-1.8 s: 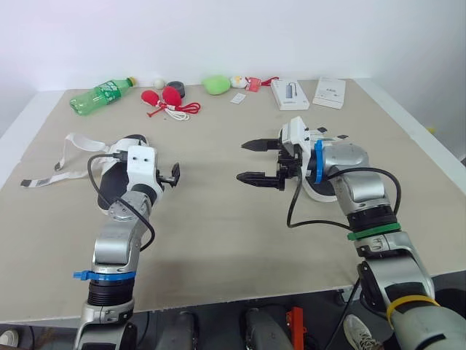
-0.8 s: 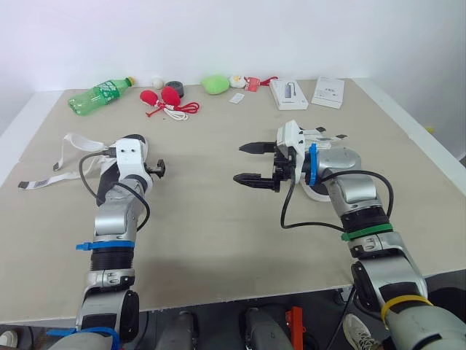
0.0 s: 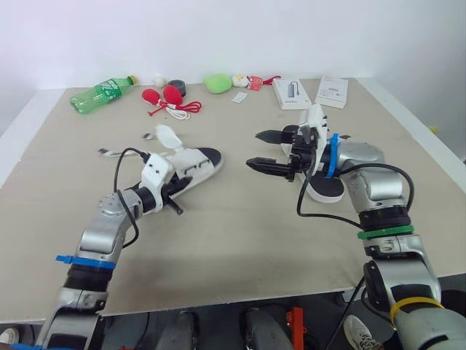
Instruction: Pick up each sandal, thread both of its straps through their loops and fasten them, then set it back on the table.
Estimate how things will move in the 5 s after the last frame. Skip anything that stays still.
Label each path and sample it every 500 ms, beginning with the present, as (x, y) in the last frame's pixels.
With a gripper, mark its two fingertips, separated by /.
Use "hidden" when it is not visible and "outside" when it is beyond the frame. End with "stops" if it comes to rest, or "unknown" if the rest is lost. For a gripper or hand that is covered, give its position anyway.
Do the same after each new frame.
white sandal with black insole: (177, 176) (190, 189) (203, 203) (212, 213) (211, 211) (211, 211) (210, 211) (210, 211) (211, 211) stops
left gripper: (192, 178)/(178, 165) (205, 200)/(192, 184) (217, 222)/(206, 203) (221, 236)/(211, 212) (199, 232)/(191, 197) (205, 215)/(192, 184) (207, 200)/(191, 176) (203, 188)/(190, 179) (212, 178)/(199, 184) (221, 171)/(206, 185) (224, 166)/(209, 183)
right gripper: (245, 162)/(255, 136) (246, 168)/(255, 141) (248, 174)/(255, 146) (249, 180)/(256, 151) (250, 184)/(256, 155) (255, 204)/(259, 191) (251, 209)/(255, 208) stops

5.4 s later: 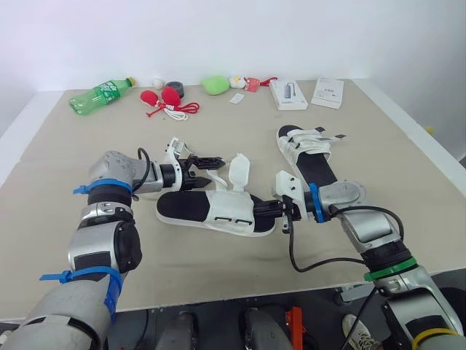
white sandal with black insole: (216, 211) (213, 215) (214, 219) (214, 219) (214, 219) (214, 219) (212, 219) stops
left gripper: (226, 163)/(212, 181) (222, 180)/(207, 194) (225, 187)/(209, 200) (225, 183)/(210, 198) (222, 169)/(206, 189) (212, 178)/(207, 181) (217, 174)/(214, 177) (224, 181)/(222, 183) (223, 183)/(222, 191) (221, 187)/(219, 205) (218, 191)/(217, 219)

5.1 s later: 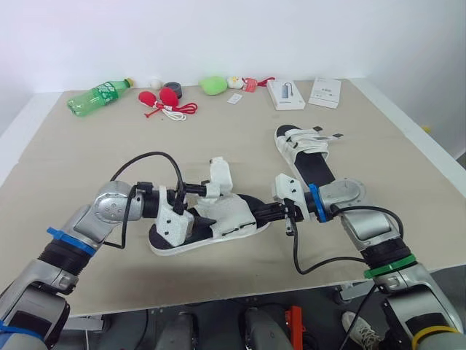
left gripper: (218, 192)/(216, 222) (209, 203)/(202, 233) (218, 216)/(205, 237) (220, 196)/(218, 200) (221, 191)/(219, 195) (224, 197)/(222, 201) (224, 205)/(221, 208) (214, 194)/(211, 205) (199, 172)/(195, 199) (210, 172)/(206, 195) (221, 173)/(218, 190)

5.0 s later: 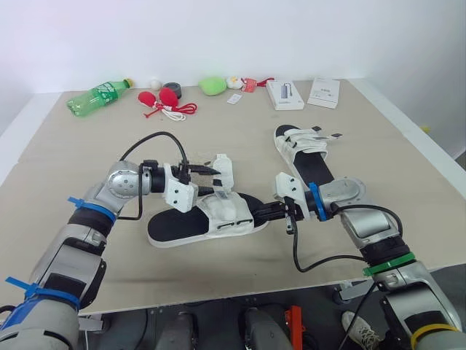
white sandal with black insole: (208, 217) (208, 217) (207, 217) (206, 217) (204, 218) (203, 218) (203, 215) (202, 208) stops
left gripper: (221, 173)/(218, 190) (234, 172)/(229, 177) (241, 182)/(236, 193) (233, 182)/(230, 209) (210, 192)/(208, 204) (201, 256)/(194, 227) (214, 266)/(203, 241) (229, 253)/(213, 232) (225, 255)/(214, 245) (218, 239)/(211, 235) (209, 208)/(203, 206)
right gripper: (252, 212)/(254, 214) (252, 212)/(254, 214) (252, 212)/(254, 214) (251, 212)/(253, 213) (249, 211)/(251, 213) (248, 211)/(250, 212) (246, 212)/(249, 213) stops

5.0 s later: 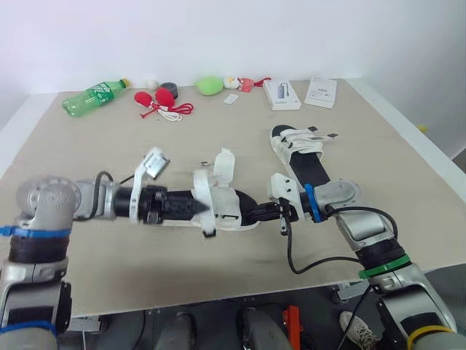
left gripper: (209, 208)/(203, 206) (216, 182)/(210, 184) (211, 187)/(206, 188) (210, 193)/(205, 193) (213, 201)/(208, 200) (214, 208)/(208, 206) (216, 193)/(211, 193) (218, 192)/(212, 192) (224, 201)/(217, 200) (210, 210)/(202, 198) (202, 233)/(192, 215)

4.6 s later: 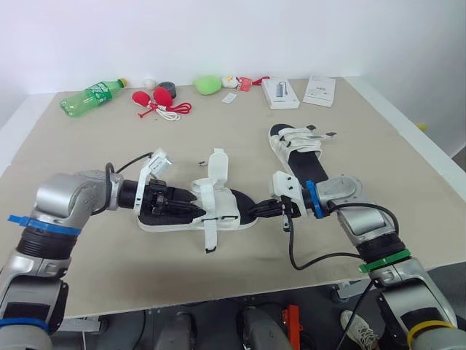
white sandal with black insole: (198, 209) (197, 209) (197, 209) (197, 209) (197, 209) (195, 215) (194, 218) stops
left gripper: (206, 212)/(197, 198) (201, 238)/(191, 219) (214, 250)/(202, 230) (218, 251)/(210, 243) (214, 267)/(209, 265) (211, 281)/(206, 278) (205, 260)/(198, 285) (216, 236)/(203, 274) (232, 233)/(215, 265) (239, 232)/(227, 253) (232, 215)/(228, 215)

